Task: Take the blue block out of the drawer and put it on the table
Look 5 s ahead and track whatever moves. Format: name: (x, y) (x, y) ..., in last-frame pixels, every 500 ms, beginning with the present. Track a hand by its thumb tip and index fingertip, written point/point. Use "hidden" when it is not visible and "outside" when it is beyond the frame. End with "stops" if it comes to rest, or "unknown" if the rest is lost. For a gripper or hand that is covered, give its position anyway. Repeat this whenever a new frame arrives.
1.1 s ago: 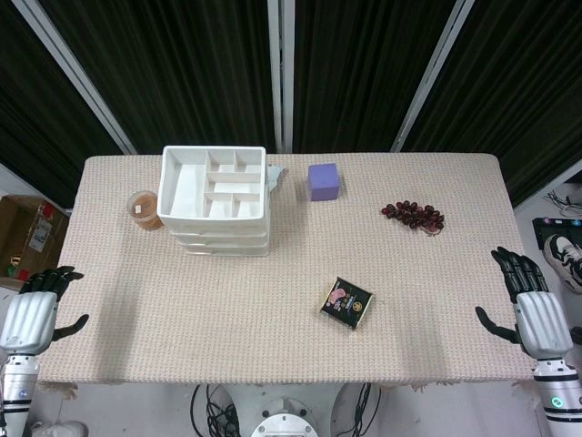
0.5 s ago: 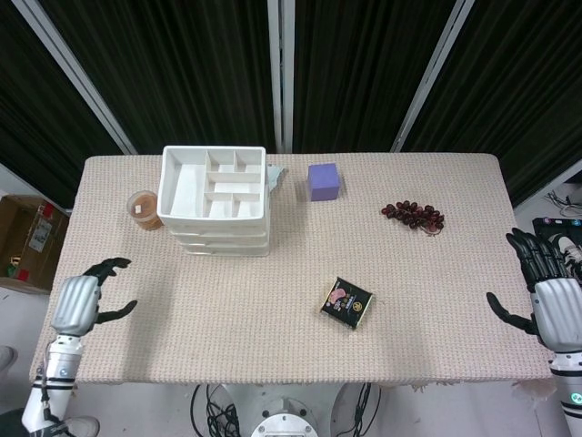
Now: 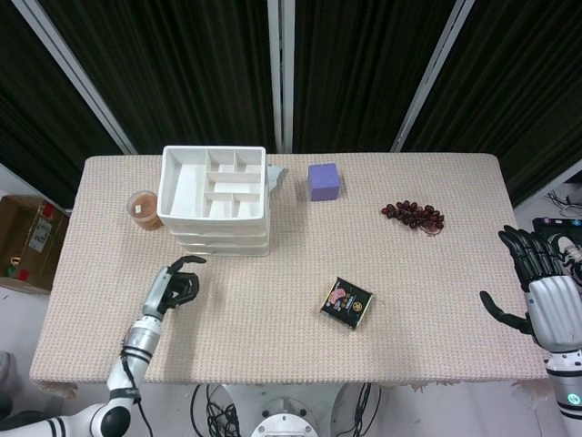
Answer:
small blue block: hidden hidden hidden hidden hidden (216, 237) (216, 237) (217, 238) (218, 249) (219, 263) (218, 263)
clear plastic drawer: (219, 217) (219, 217) (219, 217) (219, 218) (219, 222) (218, 230) (218, 230) (219, 231) (220, 243) (221, 259) (220, 259)
left robot hand: (195, 278)/(206, 261) (220, 272)/(227, 251) (223, 263)/(228, 242) (227, 260)/(234, 243) (225, 263)/(232, 247) (216, 274)/(224, 259) (191, 276)/(203, 260) (192, 270)/(204, 253) (199, 282)/(211, 264) (200, 296)/(213, 279) (196, 285)/(207, 262)
right robot hand: (482, 292)/(499, 232) (483, 294)/(502, 234) (485, 294)/(504, 234) (484, 294)/(503, 235) (481, 294)/(499, 235) (481, 296)/(497, 237) (487, 297)/(505, 238) (489, 297)/(508, 238) (490, 298)/(509, 240) stops

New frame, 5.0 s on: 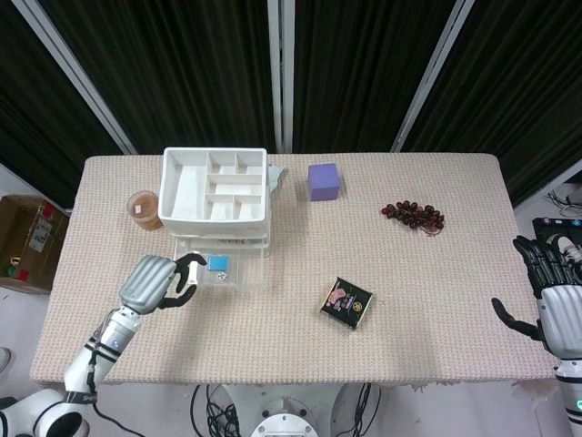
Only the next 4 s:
small blue block: (218, 263) (217, 264) (218, 267) (218, 265) (216, 262) (244, 312) (254, 322) (254, 317) (254, 317)
left robot hand: (195, 286)/(206, 263) (204, 274)/(216, 250) (212, 277)/(222, 256) (215, 274)/(224, 254) (213, 271)/(220, 252) (238, 318)/(251, 302) (242, 323)/(260, 301) (183, 300)/(191, 262) (90, 281)/(72, 239)

